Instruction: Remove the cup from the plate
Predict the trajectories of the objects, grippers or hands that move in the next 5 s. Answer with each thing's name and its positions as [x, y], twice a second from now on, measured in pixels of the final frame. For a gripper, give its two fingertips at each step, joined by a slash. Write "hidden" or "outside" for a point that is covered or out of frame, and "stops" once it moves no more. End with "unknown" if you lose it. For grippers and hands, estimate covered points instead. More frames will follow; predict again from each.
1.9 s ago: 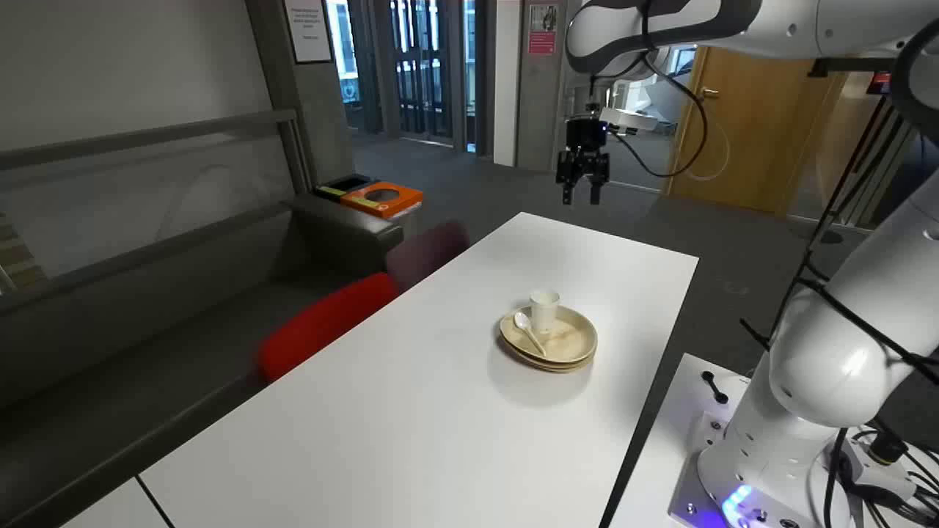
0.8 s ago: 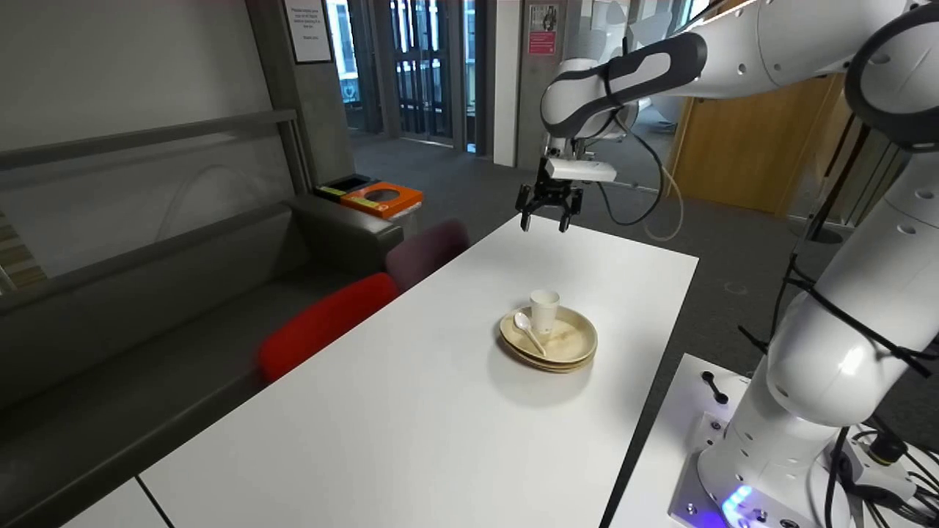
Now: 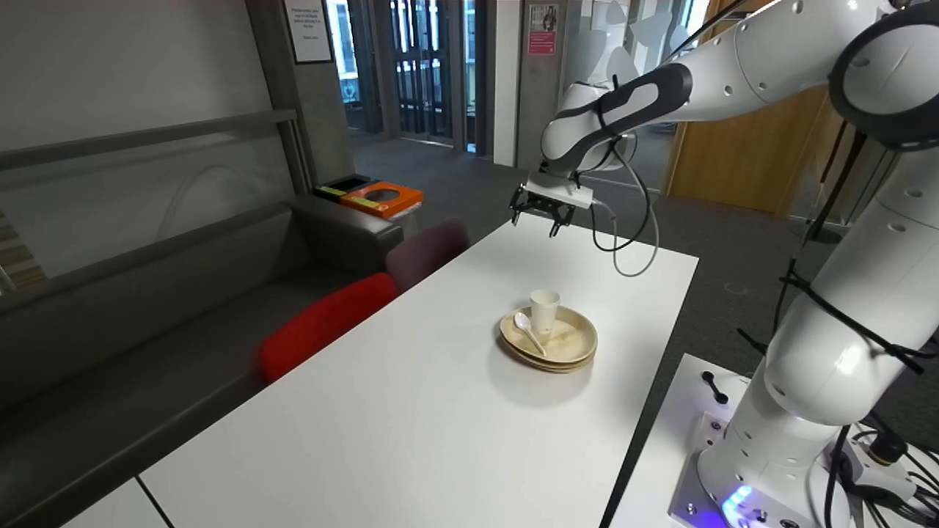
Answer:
gripper: [549, 236]/[516, 225] [549, 237]/[516, 227] [555, 257]/[522, 245] [555, 273]/[524, 261] [557, 289]/[526, 278] [561, 296]/[529, 287] [566, 300]/[534, 291] [564, 301]/[541, 294] [560, 301]/[545, 297] stops

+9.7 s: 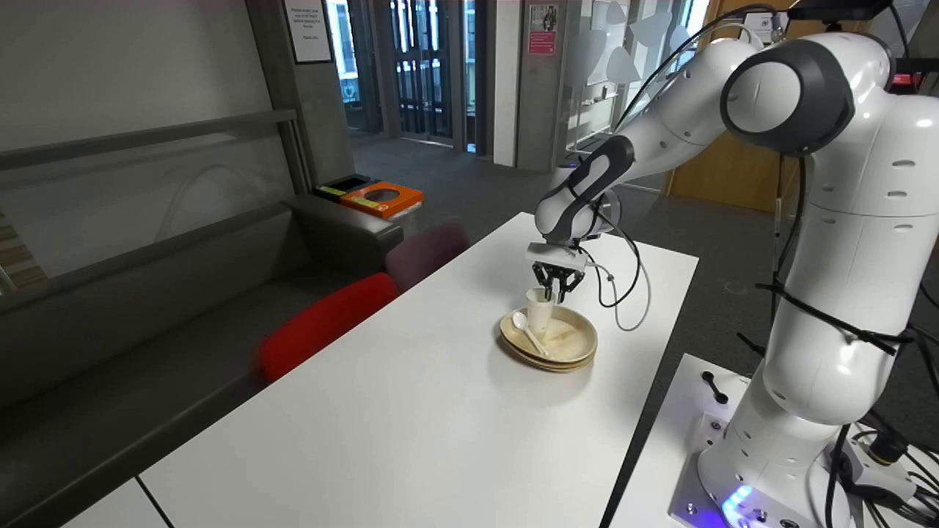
white paper cup: [538, 308] [539, 308] [540, 308] [539, 306] [539, 305] [538, 303] [538, 299] [532, 273] [501, 264] [460, 285] [424, 320]
gripper: [559, 302]/[549, 299] [558, 301]/[550, 300] [557, 301]/[552, 300] [554, 300]/[554, 300] [555, 300]/[554, 299] [554, 293]/[553, 293] [554, 289]/[554, 289] [549, 267]/[548, 267] [528, 242]/[527, 242] [478, 271]/[477, 271] [442, 302]/[441, 303]

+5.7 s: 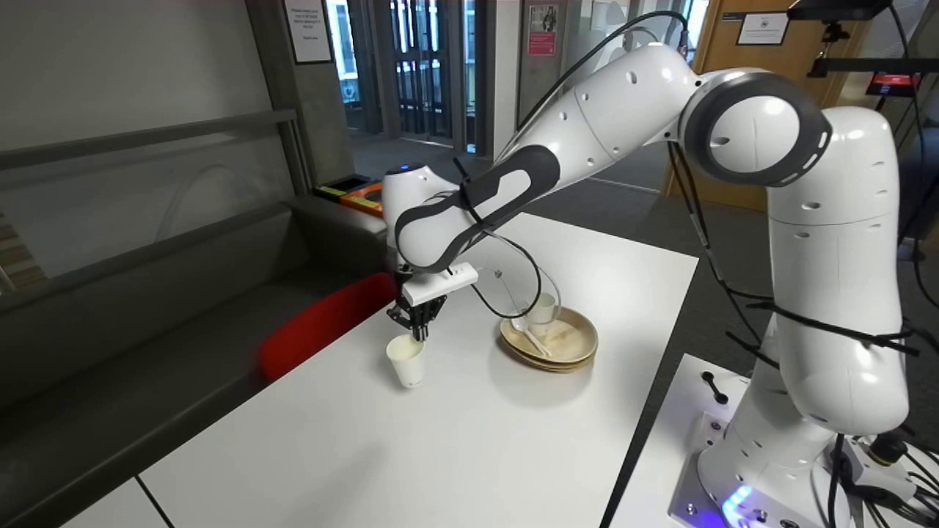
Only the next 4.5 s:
white paper cup: [406, 359] [405, 384] [392, 390] [379, 396] [373, 401] stops
gripper: [422, 338]/[421, 338] [419, 361]/[419, 361] [406, 370]/[405, 371] [394, 371]/[393, 372] [386, 381]/[386, 382] [387, 381]/[386, 382] [385, 383]/[384, 384] [389, 379]/[377, 387] [391, 362]/[361, 380] [415, 312]/[382, 330]

